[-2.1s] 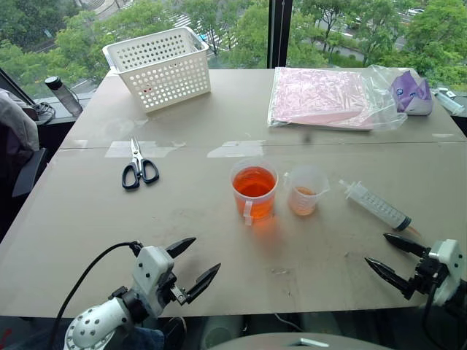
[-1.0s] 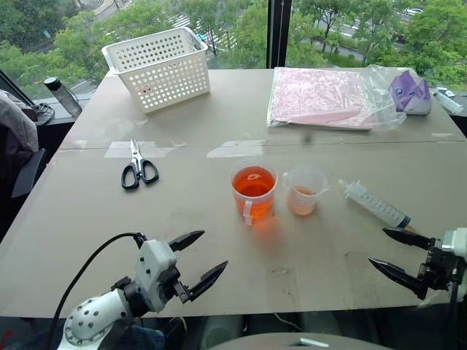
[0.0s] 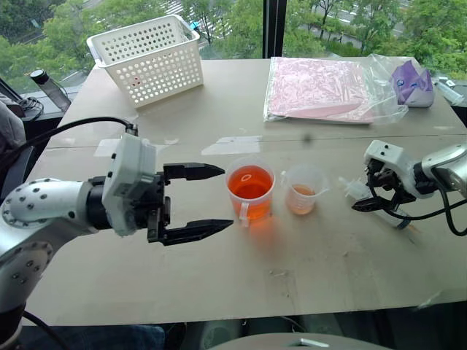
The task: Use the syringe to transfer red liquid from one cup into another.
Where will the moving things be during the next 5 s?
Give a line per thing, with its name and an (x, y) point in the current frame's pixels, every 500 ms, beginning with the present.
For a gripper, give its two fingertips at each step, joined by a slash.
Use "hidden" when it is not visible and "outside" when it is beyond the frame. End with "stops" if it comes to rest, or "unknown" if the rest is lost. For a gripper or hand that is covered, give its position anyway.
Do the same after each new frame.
clear plastic syringe: (377, 206) (376, 203) (374, 198) (376, 160) (295, 79) (256, 96) (237, 134) (239, 137) (241, 136) (244, 131) (241, 131)
left gripper: (225, 171)/(234, 221) (234, 160)/(250, 204) (247, 155)/(263, 201) (233, 131)/(256, 170) (175, 19)/(201, 50) (177, 31)/(195, 65) (198, 74)/(208, 112) (233, 84)/(237, 108) (237, 96)/(242, 105) (239, 83)/(244, 99) (223, 69)/(230, 96)
right gripper: (366, 184)/(351, 208) (364, 181)/(352, 201) (363, 182)/(353, 198) (363, 147)/(352, 155) (290, 67)/(277, 71) (258, 76)/(236, 91) (235, 115)/(217, 136) (236, 119)/(220, 139) (239, 117)/(222, 136) (242, 113)/(225, 131) (240, 114)/(223, 131)

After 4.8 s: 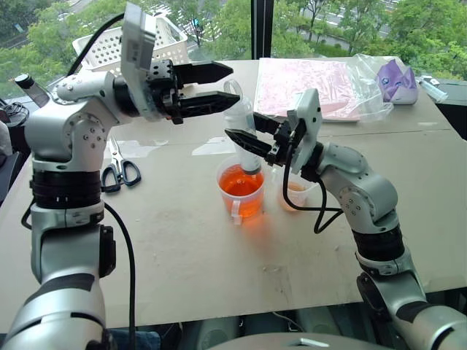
clear plastic syringe: (242, 131) (239, 132) (239, 132) (238, 133) (238, 133) (240, 130) (241, 129) (240, 129) (240, 128) (234, 135) (228, 141)
left gripper: (233, 70)/(240, 98) (208, 68)/(216, 93) (218, 75)/(224, 92) (228, 81)/(232, 92) (237, 86)/(240, 91) (241, 80)/(243, 85) (241, 77)/(243, 82) (241, 75)/(243, 80) (241, 73)/(243, 78) (231, 71)/(237, 88) (222, 69)/(230, 99)
right gripper: (241, 113)/(224, 131) (238, 115)/(221, 133) (237, 116)/(221, 133) (236, 116)/(220, 134) (236, 117)/(220, 133) (239, 112)/(222, 130) (239, 113)/(223, 130) (239, 114)/(223, 131) (239, 115)/(223, 133) (233, 121)/(217, 139) (227, 127)/(211, 145)

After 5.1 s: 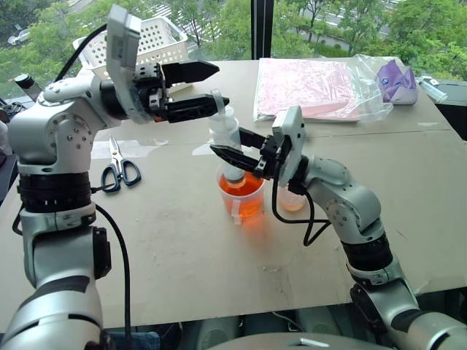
clear plastic syringe: (227, 142) (237, 133) (240, 129) (239, 131) (241, 132) (242, 128) (243, 126) (242, 126) (241, 126) (239, 120) (237, 109)
left gripper: (220, 69)/(229, 101) (218, 66)/(229, 98) (216, 63)/(227, 92) (229, 63)/(238, 94) (244, 83)/(247, 88) (246, 77)/(248, 82) (247, 73)/(249, 78) (246, 72)/(248, 77) (244, 69)/(246, 74) (241, 61)/(243, 65) (239, 44)/(241, 49)
right gripper: (226, 128)/(209, 146) (236, 118)/(219, 135) (239, 114)/(222, 131) (239, 116)/(222, 133) (240, 117)/(223, 134) (242, 113)/(225, 130) (242, 112)/(225, 128) (242, 114)/(224, 130) (241, 114)/(224, 131) (240, 110)/(222, 127) (239, 99)/(220, 116)

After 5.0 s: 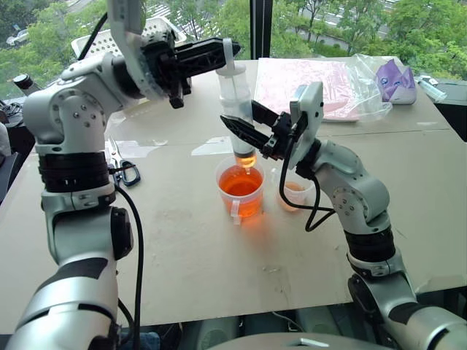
clear plastic syringe: (237, 109) (231, 112) (236, 108) (249, 98) (271, 85) (317, 101) (314, 114) (313, 112) stops
left gripper: (239, 44)/(241, 49) (226, 36)/(233, 52) (220, 42)/(225, 60) (210, 23)/(214, 37) (209, 7)/(212, 16) (287, 0)/(294, 13) (317, 41)/(325, 61) (326, 45)/(332, 66) (318, 47)/(321, 67) (312, 50)/(312, 70) (323, 59)/(323, 75)
right gripper: (239, 99)/(220, 116) (231, 103)/(212, 120) (236, 98)/(217, 114) (251, 88)/(229, 104) (274, 77)/(250, 90) (321, 89)/(298, 104) (315, 103)/(296, 118) (314, 101)/(294, 116) stops

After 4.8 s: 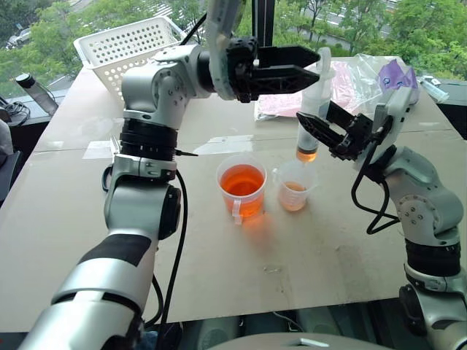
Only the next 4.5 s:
clear plastic syringe: (314, 110) (314, 112) (313, 113) (311, 117) (309, 119) (329, 127) (348, 134) (365, 155) (364, 189) (356, 192)
left gripper: (321, 57)/(320, 77) (326, 62)/(327, 73) (329, 68)/(333, 72) (326, 75)/(331, 80) (325, 77)/(329, 82) (270, 88)/(280, 97) (215, 99)/(231, 111) (167, 127)/(189, 142) (168, 182)/(192, 199) (183, 213)/(206, 234)
right gripper: (317, 99)/(296, 113) (316, 100)/(296, 114) (315, 101)/(296, 114) (314, 102)/(294, 116) (313, 103)/(293, 116) (331, 109)/(312, 122) (350, 116)/(331, 128) (364, 135)/(347, 147) (371, 168)/(351, 175) (385, 202)/(367, 219)

